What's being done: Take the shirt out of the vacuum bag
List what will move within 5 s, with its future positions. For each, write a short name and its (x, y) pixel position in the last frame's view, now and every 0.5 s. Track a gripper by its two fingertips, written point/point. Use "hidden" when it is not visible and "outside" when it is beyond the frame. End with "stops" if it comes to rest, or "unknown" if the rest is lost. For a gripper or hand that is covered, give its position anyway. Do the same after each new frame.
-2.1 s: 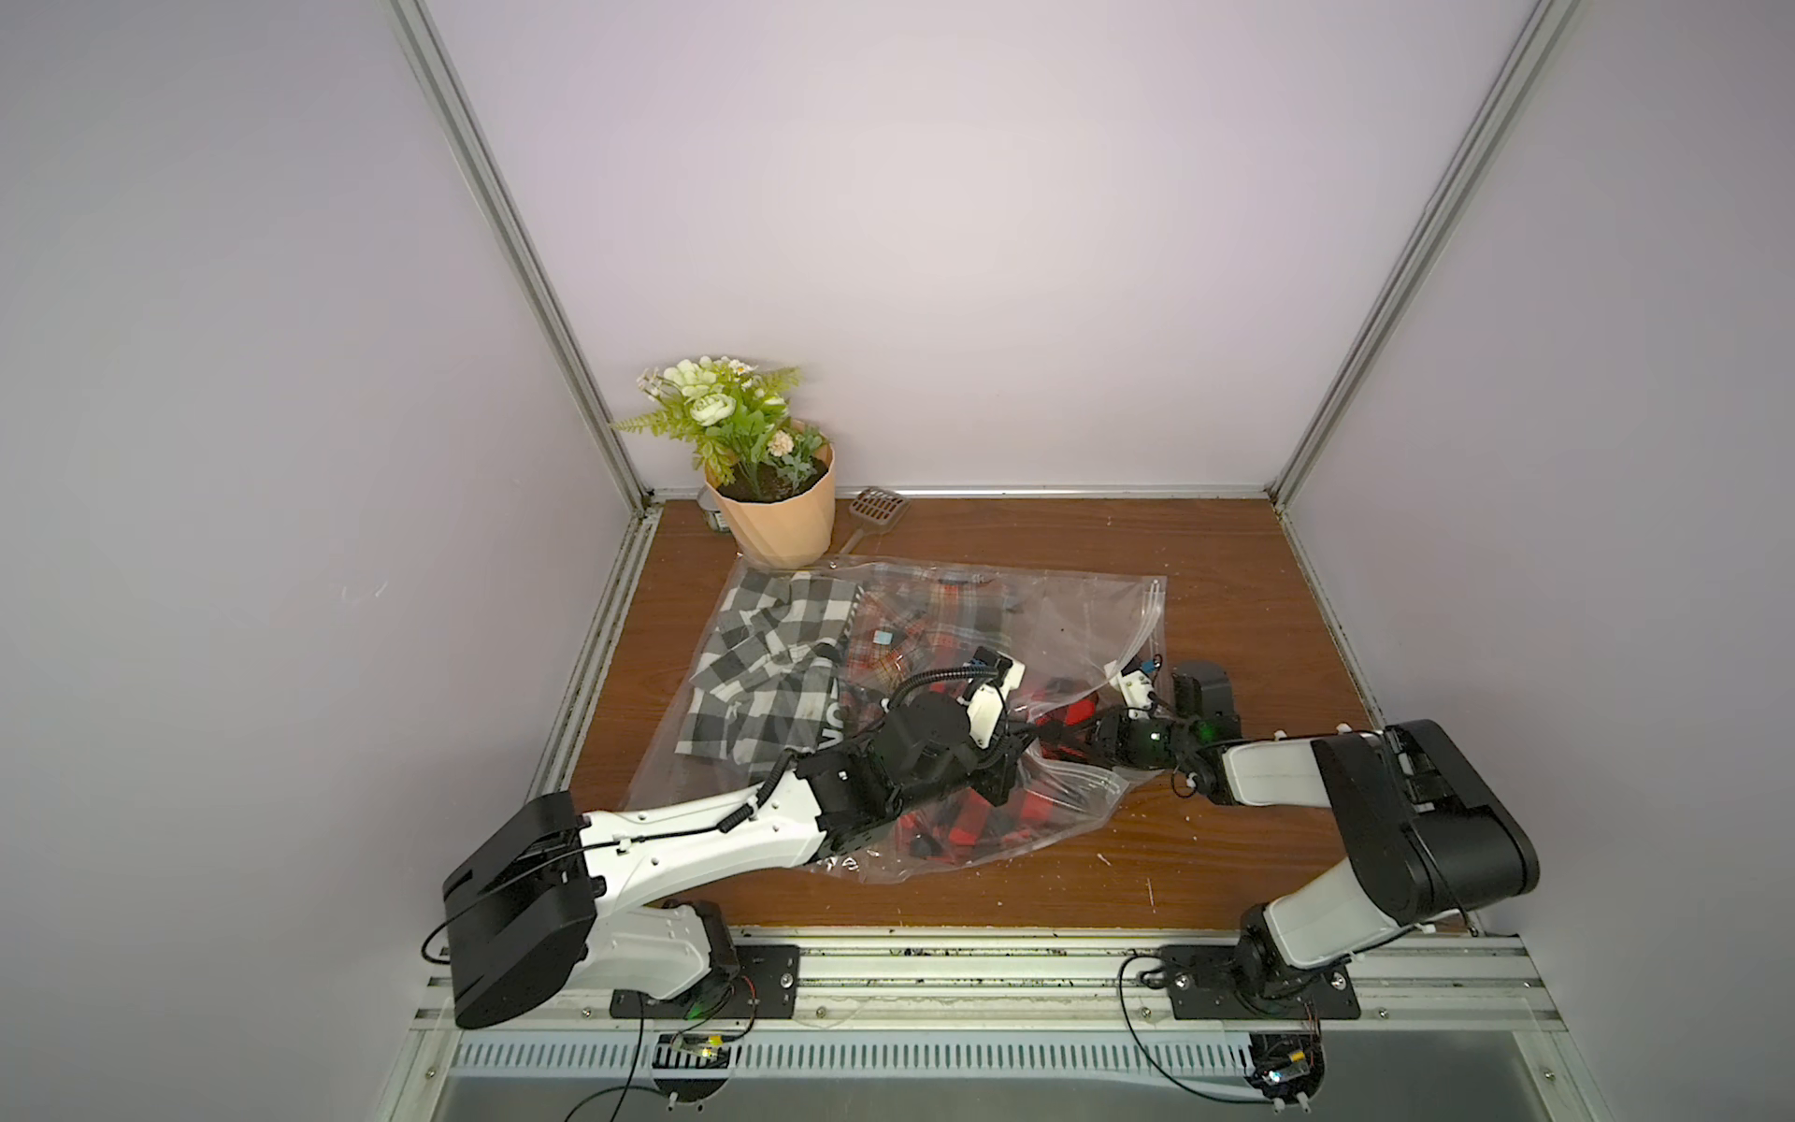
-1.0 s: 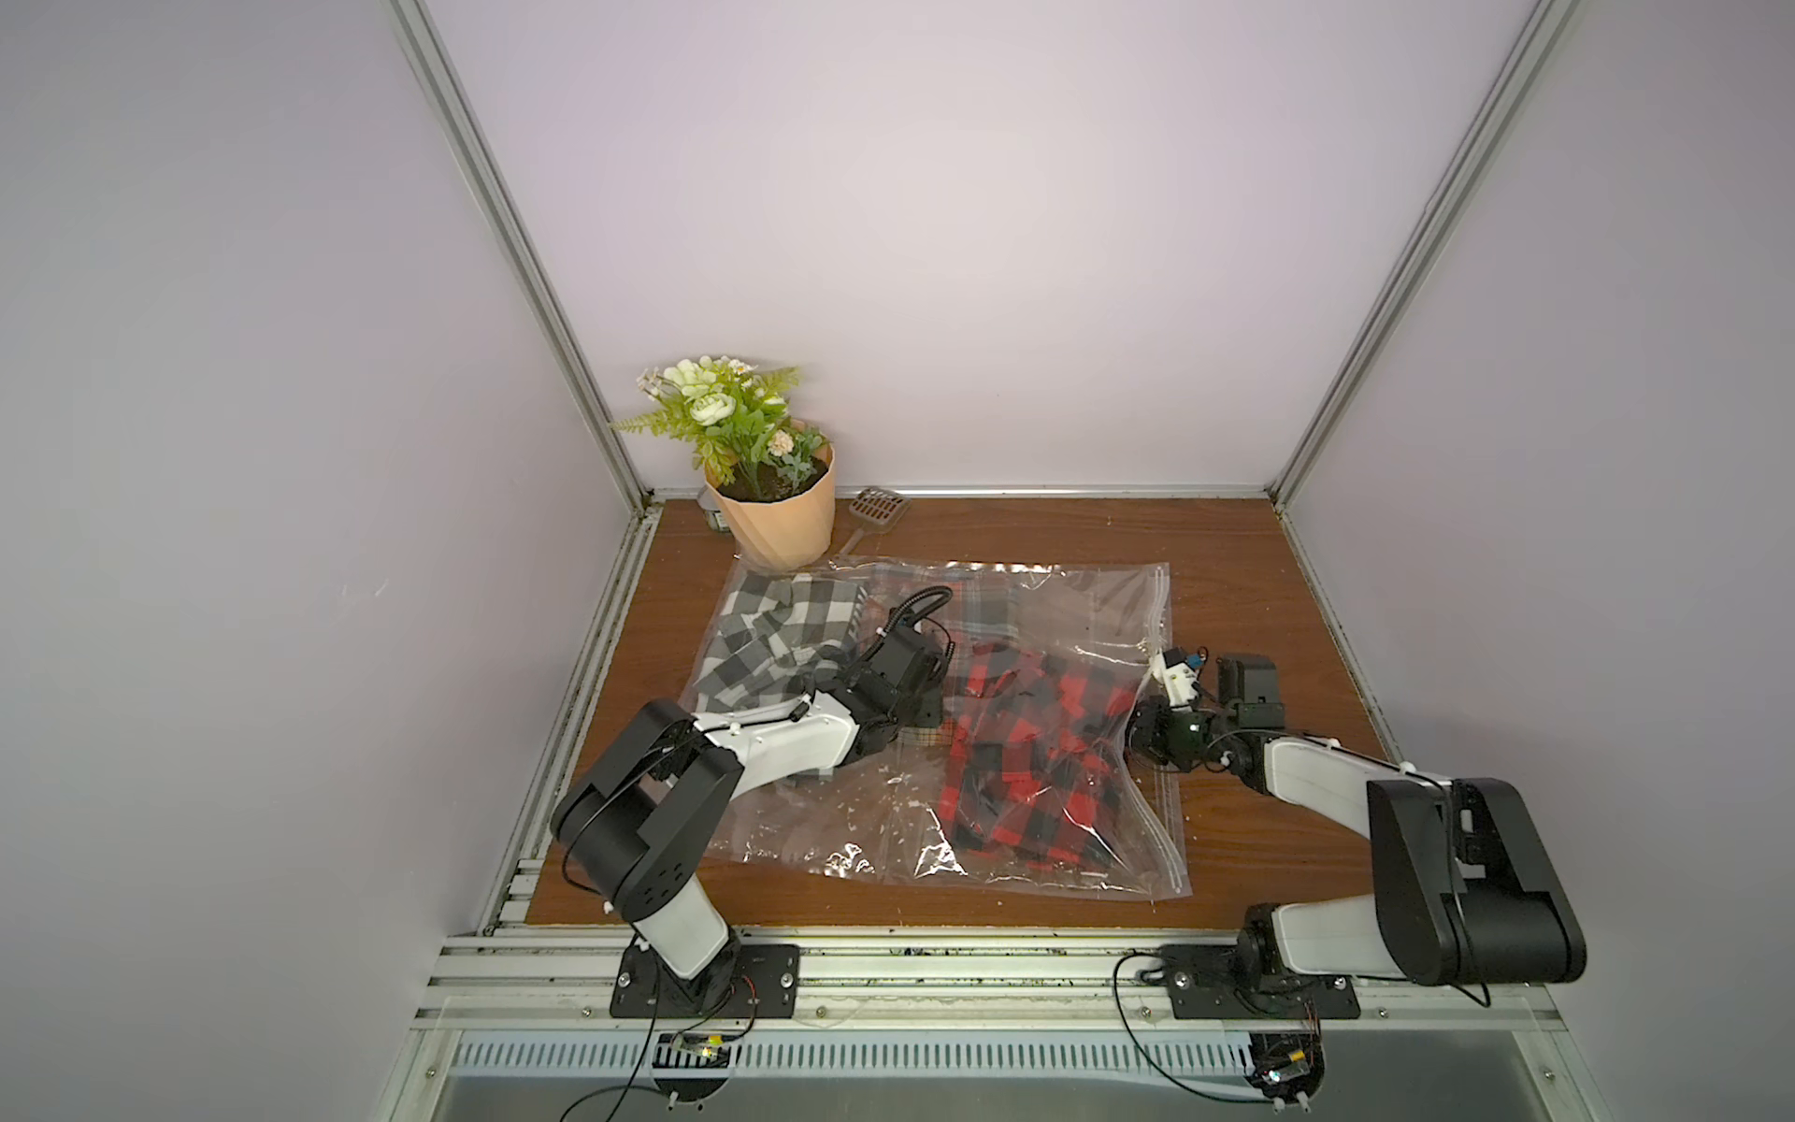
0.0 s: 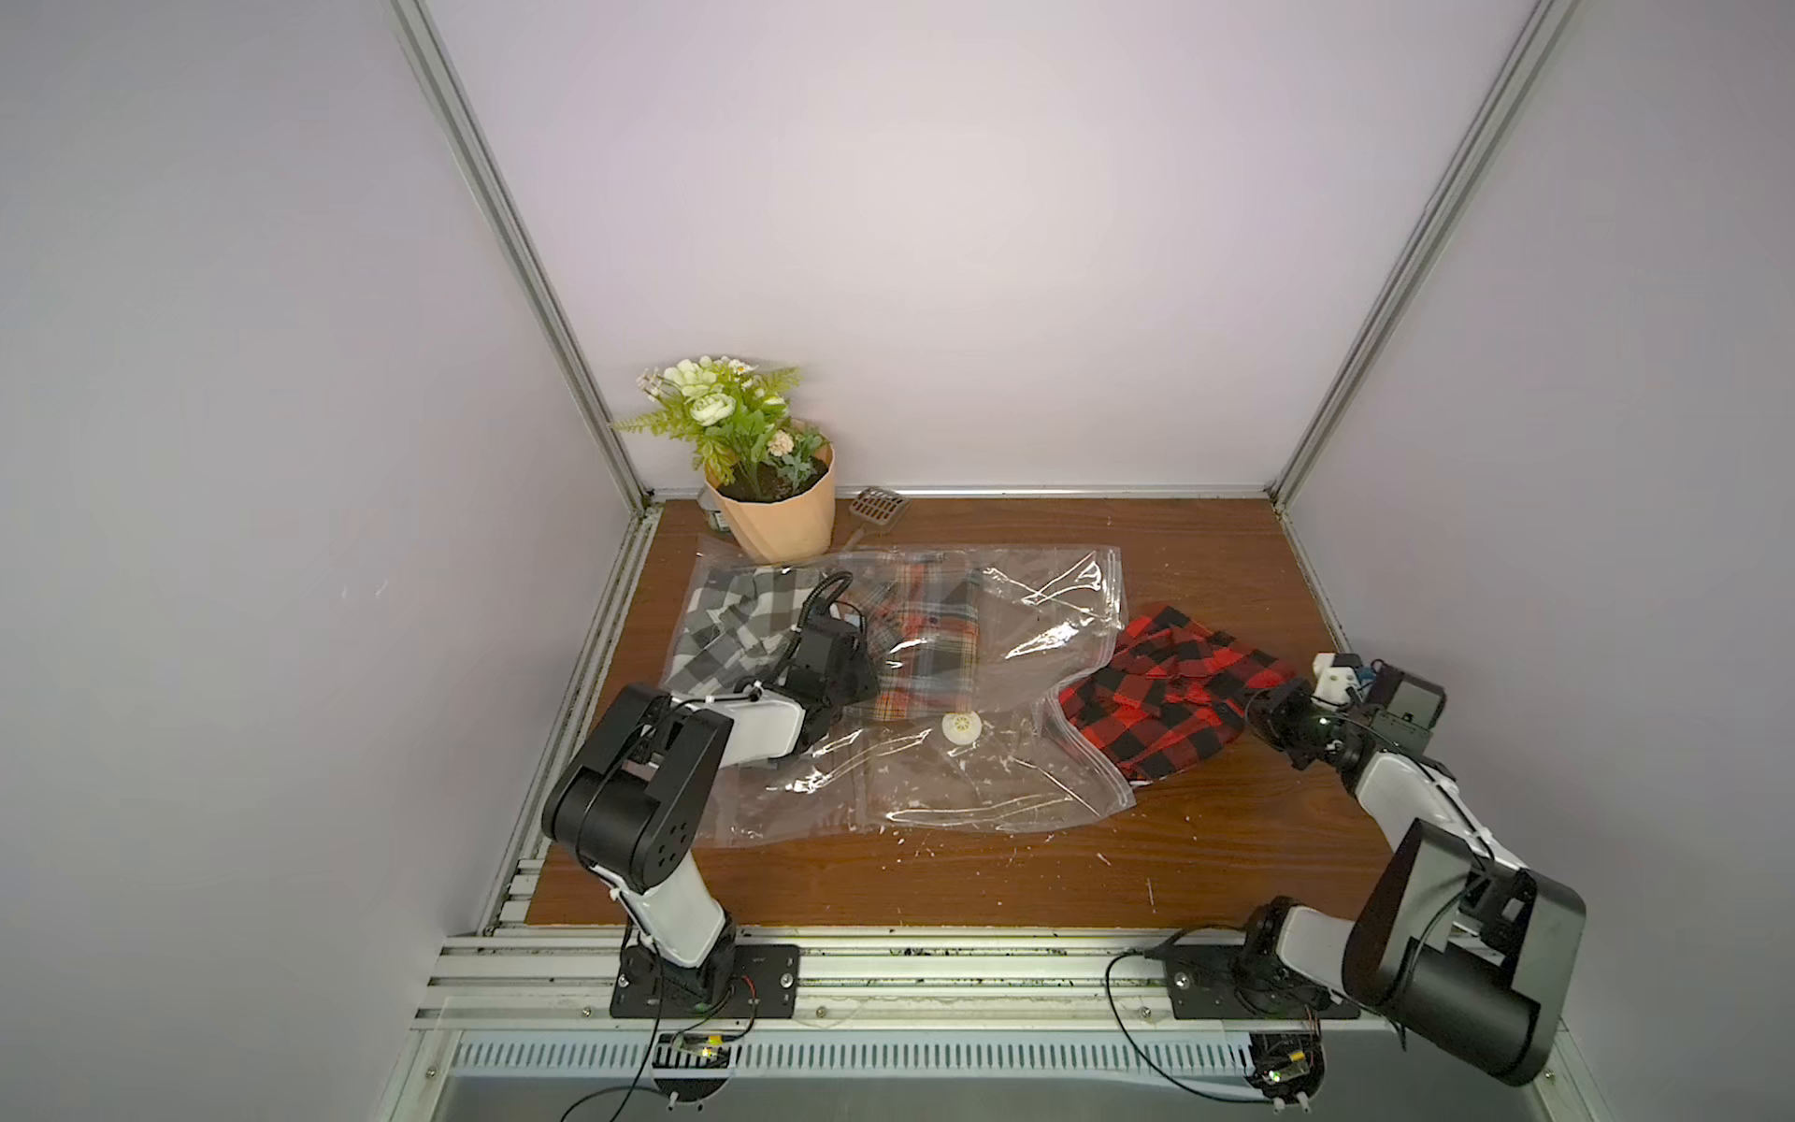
red and black checked shirt: (1167, 690) (1215, 705) (1240, 710) (1240, 712) (1240, 714) (1225, 673) (1201, 603) (1181, 553) stops
left gripper: (867, 690)/(850, 701) (849, 700)/(832, 711) (850, 703)/(833, 715) (882, 691)/(869, 710) (910, 668)/(902, 692) (919, 662)/(910, 688) (921, 662)/(913, 689) (956, 676)/(945, 707) (1014, 711)/(1002, 736) (1073, 746)/(1059, 765) (1121, 771)/(1107, 785)
right gripper: (1251, 704)/(1248, 715) (1296, 726)/(1294, 739) (1314, 725)/(1309, 743) (1309, 671)/(1294, 698) (1230, 682)/(1222, 714) (1198, 652)/(1194, 681) (1180, 579)/(1179, 606) (1164, 530)/(1164, 555) (1186, 576)/(1183, 603) (1208, 622)/(1202, 650) (1220, 665)/(1211, 693)

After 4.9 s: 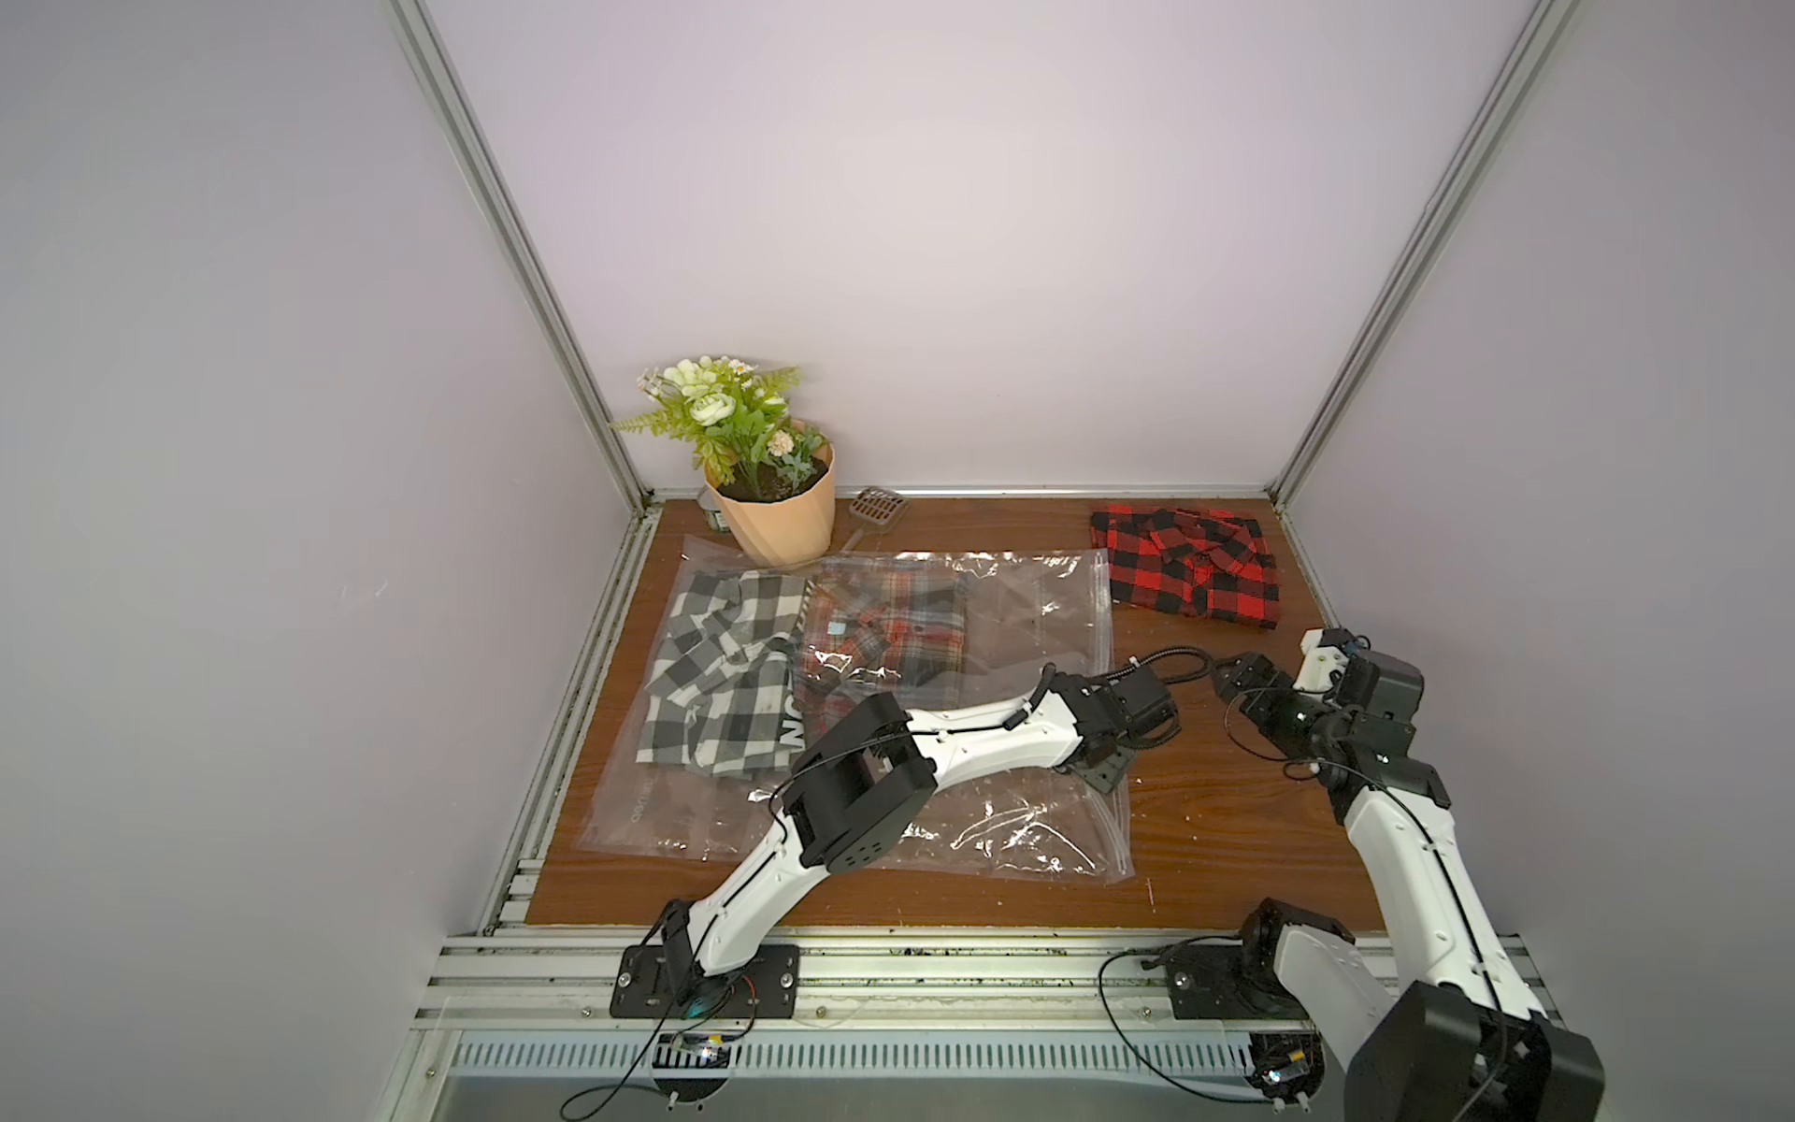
left gripper: (1119, 774)/(1105, 788) (1127, 761)/(1113, 773) (1133, 749)/(1119, 760) (1130, 752)/(1116, 763) (1130, 747)/(1116, 758) (1141, 764)/(1127, 775) (1140, 765)/(1126, 777) (1133, 764)/(1119, 775) (1123, 758)/(1109, 769) (1108, 741)/(1094, 752) (1105, 749)/(1091, 760)
right gripper: (1226, 659)/(1217, 687) (1196, 689)/(1187, 714) (1168, 712)/(1159, 734) (1146, 707)/(1140, 729) (1097, 704)/(1092, 727) (1042, 693)/(1031, 713) (1010, 669)/(999, 689) (984, 651)/(973, 670) (963, 636)/(952, 656) stops

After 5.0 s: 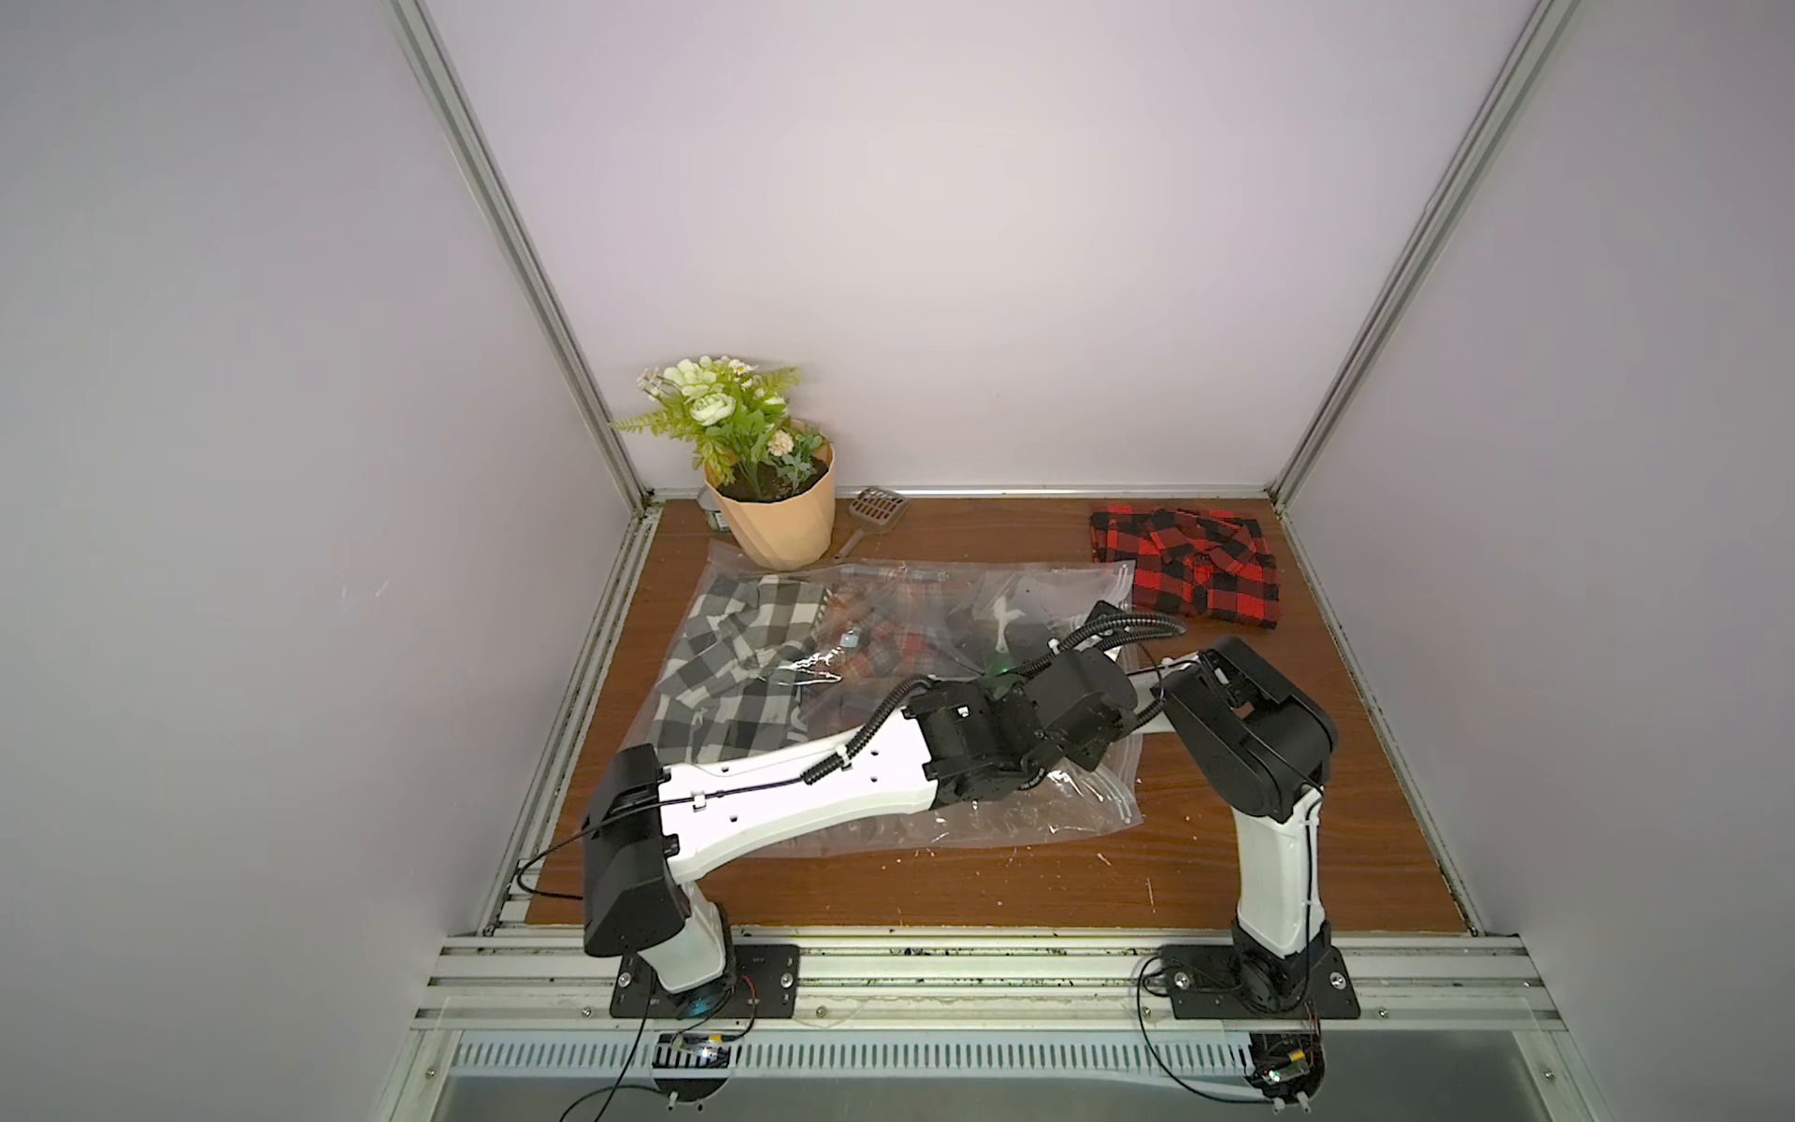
clear plastic vacuum bag: (883, 704) (881, 712) (869, 715) (867, 715) (868, 715) (869, 715) (882, 715) (899, 714) (904, 709) (918, 703) (926, 701)
grey and orange tartan shirt: (897, 648) (897, 654) (928, 673) (987, 696) (1029, 703) (1076, 711) (1138, 715) (1183, 711) (1195, 702) (1219, 661) (1242, 631)
grey and white checked shirt: (735, 670) (740, 673) (746, 673) (746, 673) (746, 673) (746, 673) (753, 673) (770, 671) (777, 675) (797, 678) (808, 679)
left gripper: (1105, 749)/(1091, 760) (1094, 766)/(1080, 777) (1077, 755)/(1063, 766) (1063, 741)/(1049, 752) (1049, 734)/(1035, 744) (1033, 728)/(1019, 736) (1018, 723)/(1004, 732) (993, 707)/(979, 715) stops
right gripper: (951, 642)/(945, 659) (970, 682)/(968, 693) (1015, 715)/(1013, 726) (1069, 721)/(1066, 732) (1098, 724)/(1095, 734) (1133, 728)/(1130, 736) (1197, 733)/(1194, 741) (1250, 742)/(1247, 751) (1261, 723)/(1256, 731) (1287, 663)/(1281, 672) (1318, 617)/(1313, 626)

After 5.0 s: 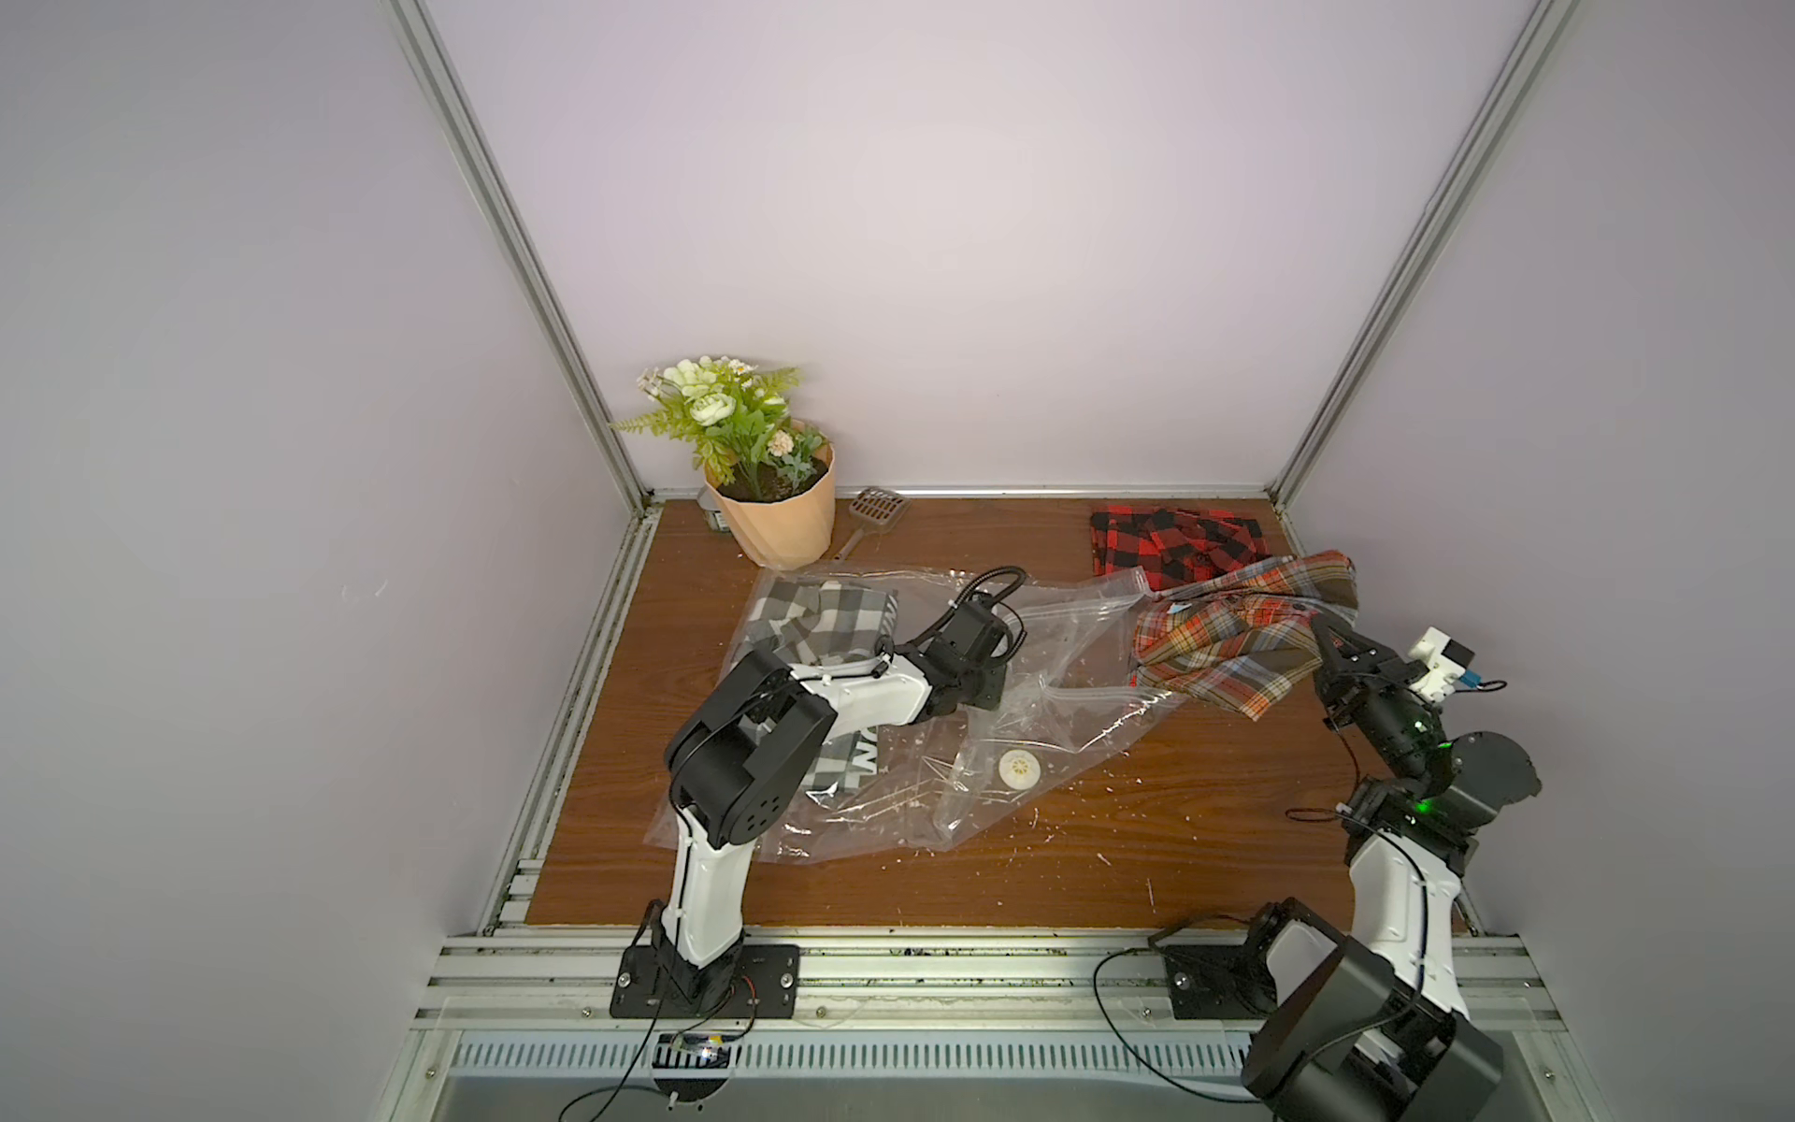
clear plastic vacuum bag: (926, 701) (881, 704) (850, 704) (822, 693) (825, 690) (825, 687) (825, 687) (825, 687) (825, 687) (825, 687) (833, 661)
grey and orange tartan shirt: (1242, 631) (1248, 662) (1234, 707) (1228, 721) stops
grey and white checked shirt: (808, 679) (768, 679) (732, 676) (698, 670) stops
left gripper: (999, 698)/(984, 704) (942, 696)/(928, 701) (914, 693)/(900, 698) (895, 665)/(881, 670) (923, 661)/(909, 667) (923, 654)/(909, 659) (926, 651)/(912, 656) (928, 651)/(914, 656) (931, 648)/(917, 654) (931, 648)/(917, 654) (918, 614)/(904, 622)
right gripper: (1318, 617)/(1313, 626) (1327, 637)/(1321, 645) (1293, 701)/(1287, 710) (1287, 741)/(1279, 752) (1293, 732)/(1272, 749) (1290, 735)/(1259, 752) (1271, 743)/(1240, 760) (1242, 743)/(1220, 771) (1240, 696)/(1223, 724) (1185, 672)/(1184, 705) (1165, 697)/(1168, 722)

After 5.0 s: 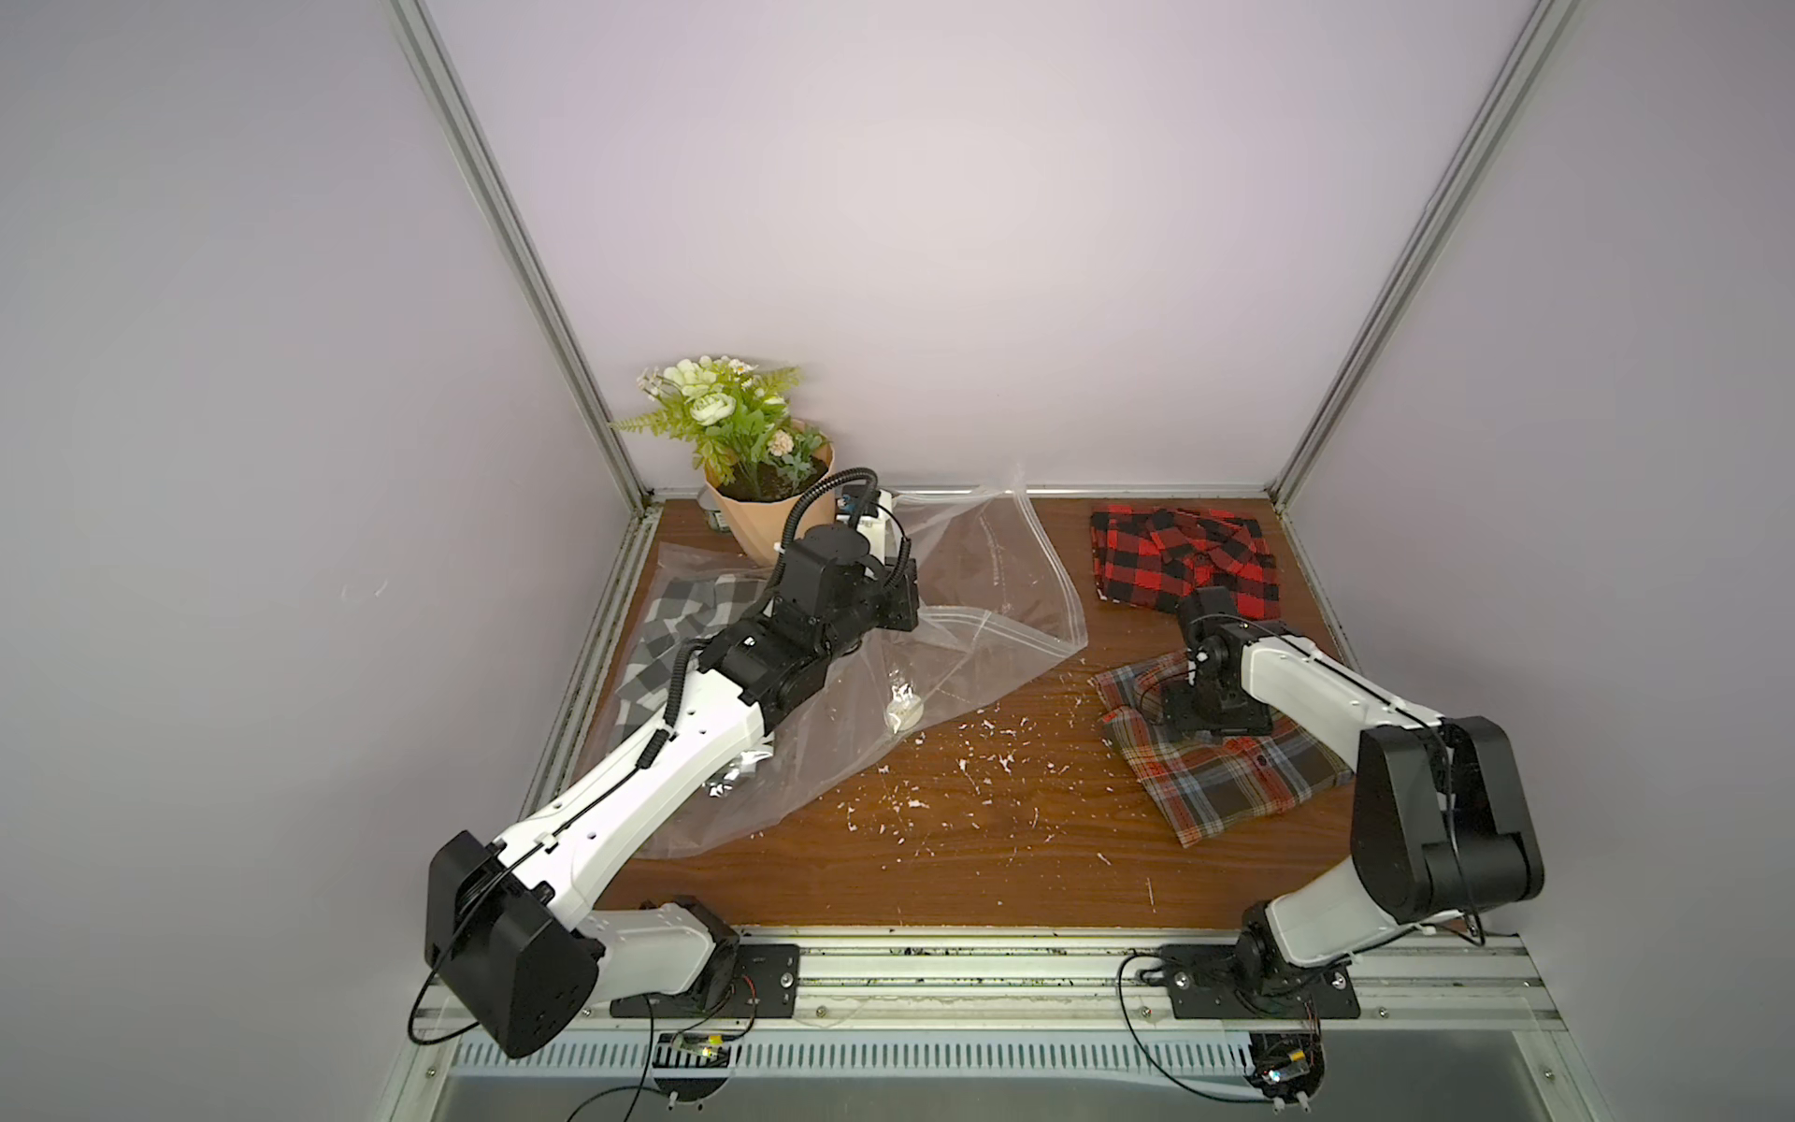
clear plastic vacuum bag: (833, 659) (829, 647) (822, 640) (814, 637) (806, 634) (805, 637) (812, 644) stops
grey and orange tartan shirt: (1220, 732) (1172, 715) (1112, 682) (1045, 641) (979, 600) (986, 566) stops
left gripper: (917, 611)/(903, 620) (898, 605)/(884, 614) (884, 604)/(870, 613) (872, 606)/(858, 615) (860, 608)/(846, 617) (866, 611)/(852, 620) (862, 626)/(848, 635) (847, 637)/(833, 645) stops
right gripper: (1164, 698)/(1167, 724) (1120, 686)/(1123, 707) (1069, 656)/(1072, 676) (1015, 618)/(1018, 638) (961, 580)/(964, 600) (972, 552)/(977, 571) (1008, 545)/(1013, 569) (1029, 497)/(1022, 519) (1023, 608)/(1026, 628) (996, 603)/(998, 622) (949, 593)/(952, 613)

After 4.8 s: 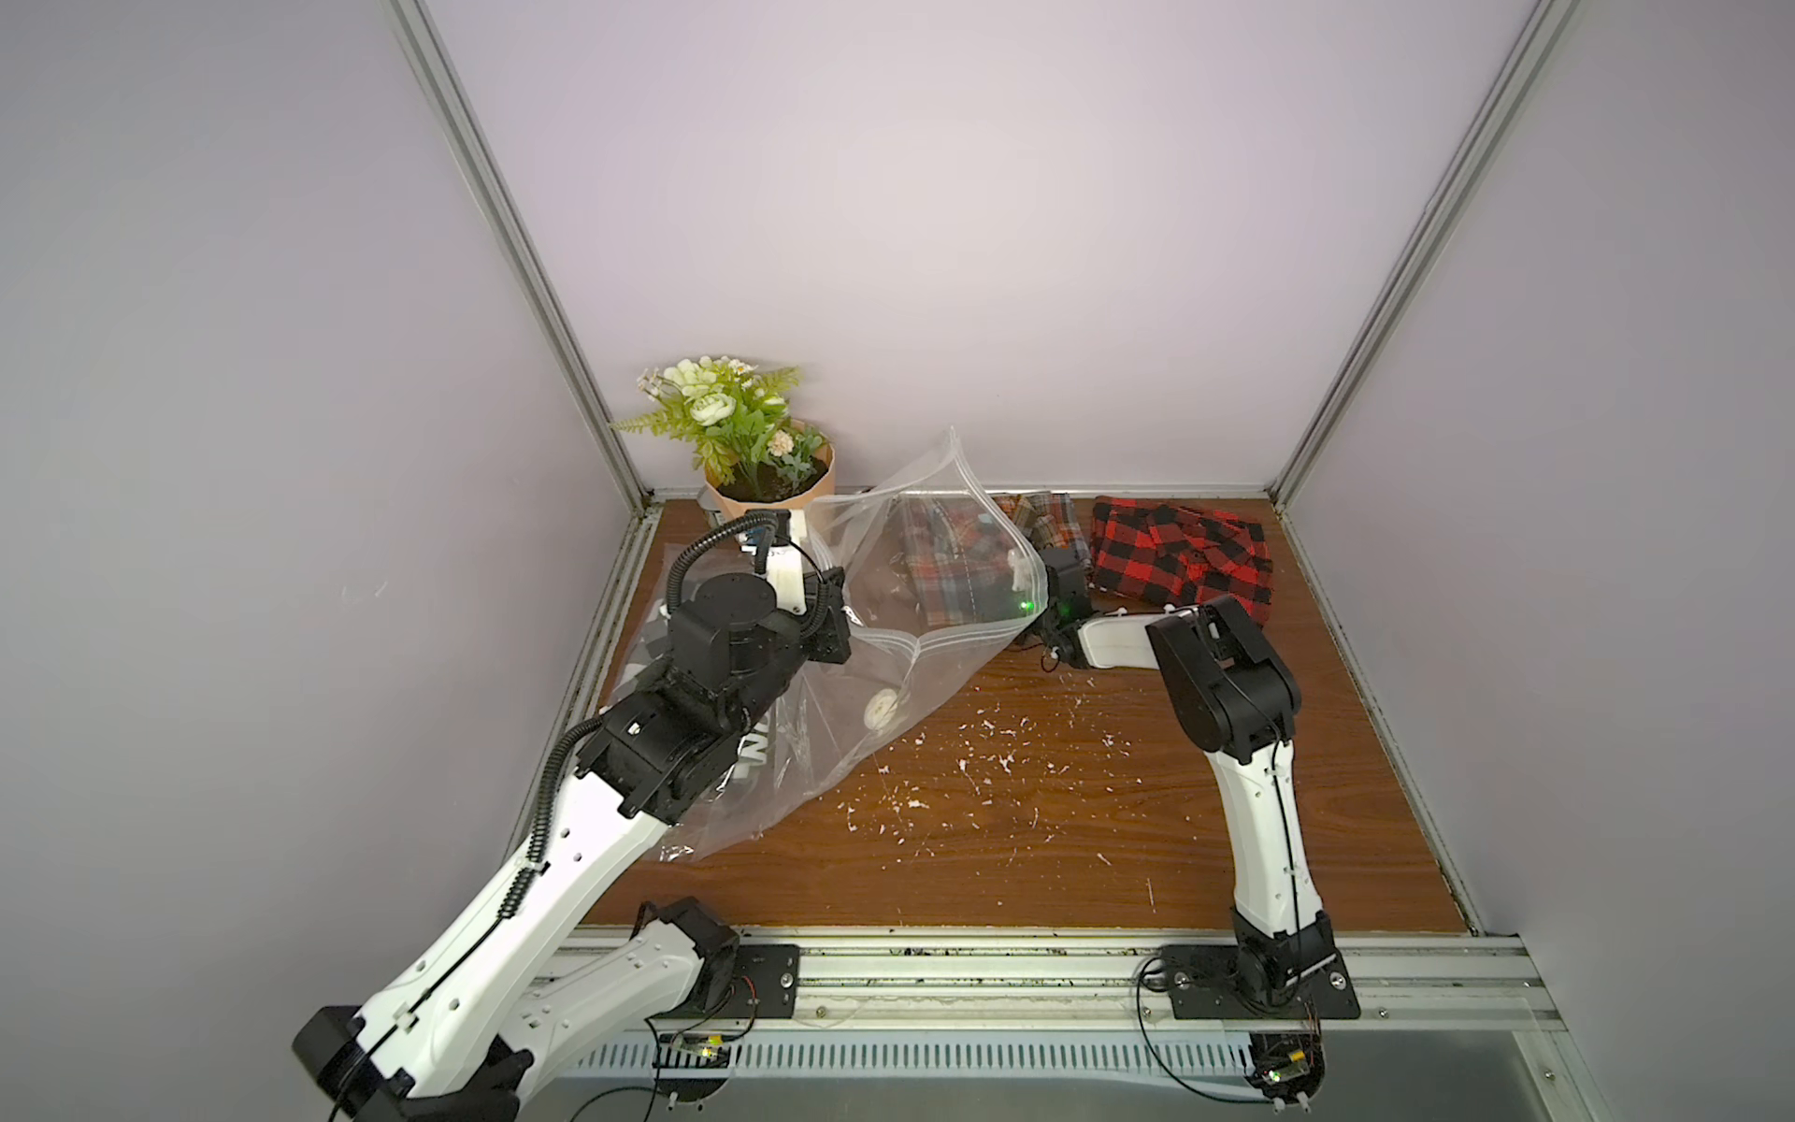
clear plastic vacuum bag: (816, 648) (816, 648) (818, 654) (822, 663) (826, 673) (827, 676) (827, 676) (827, 676) (831, 678) (841, 687) (878, 703)
grey and white checked shirt: (696, 670) (695, 670) (693, 670) (693, 670) (693, 670) (693, 670) (693, 670) (693, 670) (694, 670) (697, 672) (734, 678)
left gripper: (850, 640)/(836, 648) (850, 640)/(836, 649) (858, 650)/(844, 658) (893, 659)/(879, 667) (921, 660)/(907, 669) (927, 659)/(913, 668) (928, 659)/(914, 668) (932, 659)/(918, 668) (951, 666)/(937, 674) (987, 689)/(973, 697) (1050, 718)/(1036, 726)
right gripper: (973, 600)/(976, 620) (931, 584)/(933, 604) (1007, 554)/(1008, 575) (1112, 548)/(1112, 571) (1166, 553)/(1168, 573) (1171, 542)/(1174, 560) (1172, 527)/(1175, 541) (1148, 537)/(1151, 553) (1145, 563)/(1141, 582) (1143, 595)/(1136, 613) (1107, 640)/(1102, 658)

